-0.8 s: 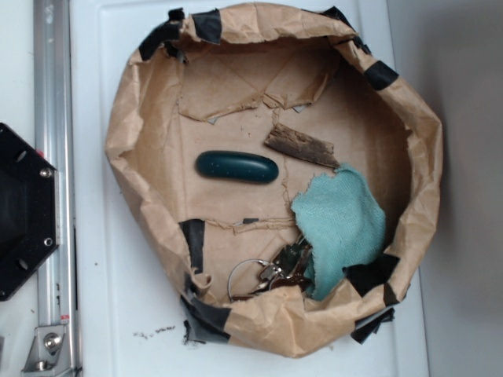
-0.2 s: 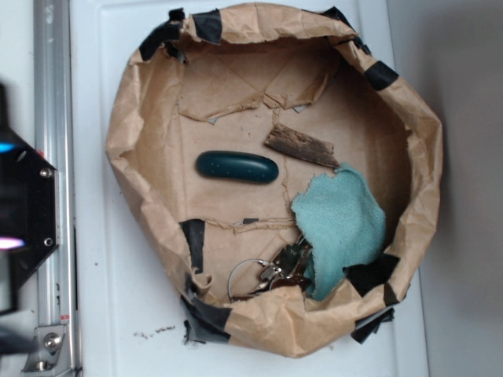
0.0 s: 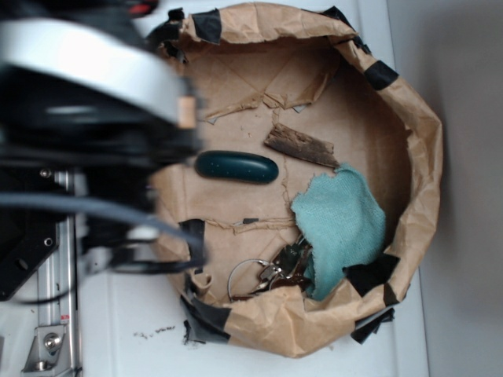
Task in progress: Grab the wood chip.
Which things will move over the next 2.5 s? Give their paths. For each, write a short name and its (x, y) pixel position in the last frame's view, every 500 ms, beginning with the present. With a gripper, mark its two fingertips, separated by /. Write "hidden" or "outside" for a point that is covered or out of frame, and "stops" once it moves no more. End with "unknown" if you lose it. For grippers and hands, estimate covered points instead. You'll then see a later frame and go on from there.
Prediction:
black robot gripper: (118, 243)/(126, 130) (269, 201)/(280, 97) (303, 201)/(326, 101) (293, 206)/(316, 106) (293, 199)/(310, 112) (297, 192)/(310, 118)

